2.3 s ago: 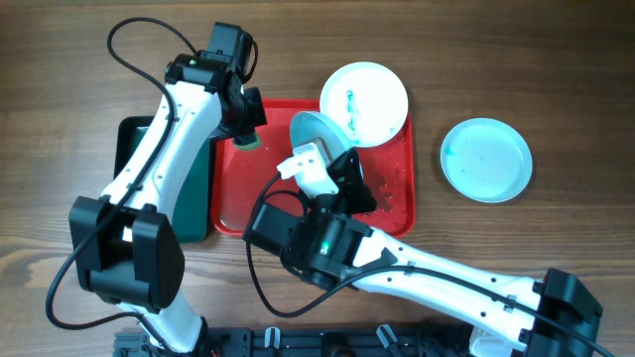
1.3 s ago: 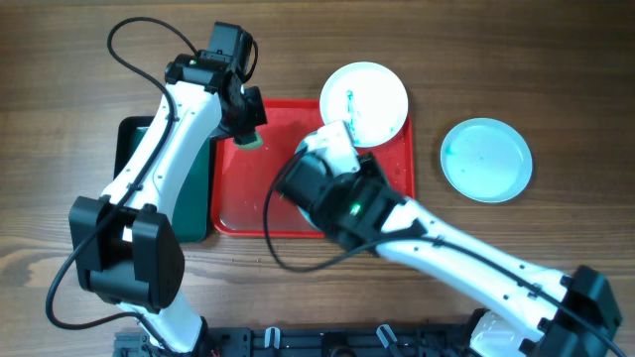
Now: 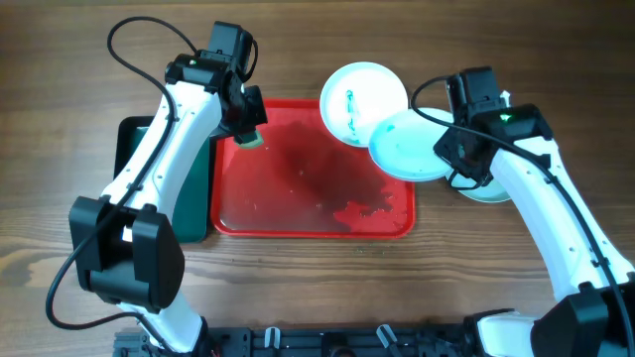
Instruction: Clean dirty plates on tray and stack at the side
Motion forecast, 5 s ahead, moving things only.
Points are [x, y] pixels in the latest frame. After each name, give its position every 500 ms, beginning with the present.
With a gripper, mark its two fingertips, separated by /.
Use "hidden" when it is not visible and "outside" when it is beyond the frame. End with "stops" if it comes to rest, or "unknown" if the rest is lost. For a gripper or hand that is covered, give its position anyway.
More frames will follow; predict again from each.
light blue plate: [414, 145] [457, 167] [485, 160] stops
white plate: [364, 104] [364, 104] [364, 104] [364, 104] [364, 104] [365, 108] [369, 129] [363, 154] [363, 154] [363, 154] [342, 160]
robot's right gripper: [463, 159]/[464, 159] [507, 186]/[507, 186] [527, 186]/[527, 186] [466, 167]/[490, 179] [402, 121]/[418, 127] [386, 131]/[392, 134] [378, 163]/[383, 164] [347, 182]/[347, 182] [388, 130]/[409, 132] [388, 134]/[406, 131] [377, 155]/[378, 155]

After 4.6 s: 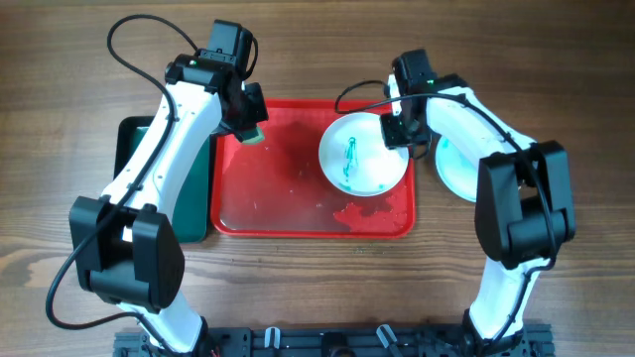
white plate: [363, 154] [338, 160] [317, 159] [305, 157] [300, 165] [300, 168] [298, 163] [296, 164] [294, 170] stops
green sponge: [251, 136] [251, 136] [251, 136] [255, 144] [273, 158] [282, 176] [289, 169] [289, 162] [296, 175] [303, 178] [307, 170]
robot's left gripper: [248, 120]/[248, 120] [248, 120]/[248, 120] [248, 121]/[248, 121] [254, 126]/[254, 126] [276, 142]/[277, 142] [297, 173]/[297, 173] [271, 158]/[271, 158] [308, 167]/[308, 167] [281, 170]/[282, 170] [274, 151]/[274, 151] [316, 183]/[316, 183]
robot's right gripper: [391, 142]/[404, 140] [367, 154]/[367, 154] [348, 159]/[358, 162] [346, 161]/[346, 161] [339, 162]/[339, 162] [339, 163]/[340, 163] [339, 161]/[339, 161] [339, 164]/[340, 164] [334, 168]/[334, 168] stops

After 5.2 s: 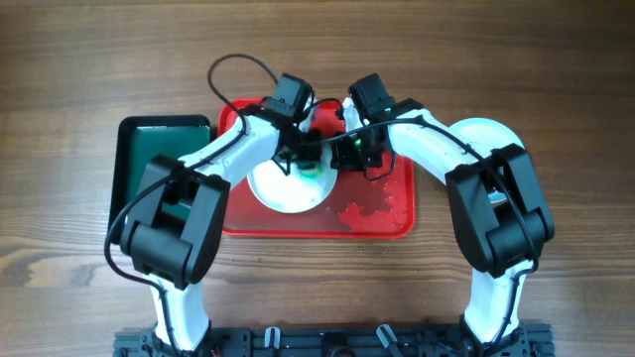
white plate: [292, 171] [292, 169] [292, 167] [292, 166] [290, 170] [289, 171] [289, 171] [321, 164] [345, 140] [360, 125] [362, 123]
green sponge: [309, 167] [307, 165] [306, 163] [301, 162] [283, 175] [282, 165] [257, 159] [246, 150] [251, 148] stops
robot's left gripper: [312, 153]/[313, 153] [285, 181]/[285, 181] [285, 147]/[285, 147] [303, 181]/[303, 181] [258, 163]/[259, 163] [316, 165]/[316, 165] [254, 159]/[254, 159] [244, 132]/[245, 132] [251, 133]/[252, 133] stops
robot's right gripper: [333, 167]/[333, 167] [333, 167]/[334, 167] [333, 166]/[334, 166] [333, 167]/[334, 167] [331, 167]/[331, 167] [332, 168]/[332, 168] [330, 166]/[331, 166] [366, 160]/[366, 160] [378, 136]/[378, 136] [387, 122]/[387, 122] [388, 119]/[388, 119]

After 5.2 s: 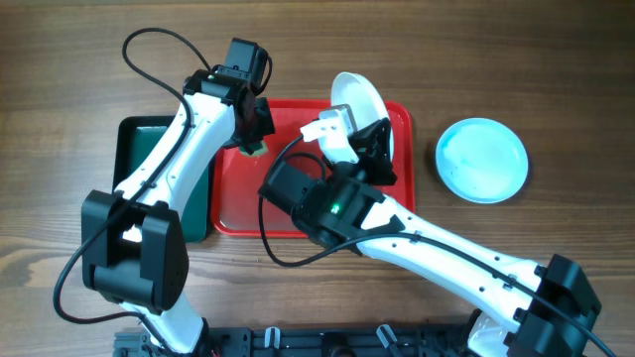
white plate: [362, 123] [364, 136] [366, 149] [428, 152] [482, 154] [482, 161] stops
green sponge: [252, 148] [252, 149] [253, 150] [253, 150] [253, 151] [237, 153] [171, 167] [158, 178] stops
robot's left gripper: [252, 133]/[253, 133] [252, 135]/[253, 134] [252, 135]/[253, 135] [252, 135]/[253, 135] [252, 136]/[252, 136] [252, 136]/[252, 136] [153, 158]/[156, 156] [125, 163]/[173, 146] [102, 113]/[155, 93] stops
robot's right gripper: [384, 119]/[385, 119] [382, 127]/[382, 126] [402, 139]/[402, 139] [499, 149]/[500, 149] [525, 169]/[526, 170] [520, 190]/[521, 191] [438, 139]/[480, 152] [429, 136]/[476, 143] [487, 121]/[548, 137] [474, 151]/[541, 143] [443, 185]/[497, 177]

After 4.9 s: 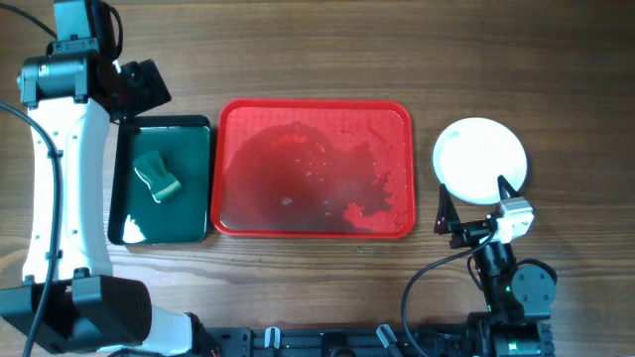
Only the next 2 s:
robot's left gripper: [102, 114]/[155, 93] [102, 114]/[155, 93] [78, 111]/[134, 82] [154, 189]/[201, 178] [157, 195]/[203, 185]

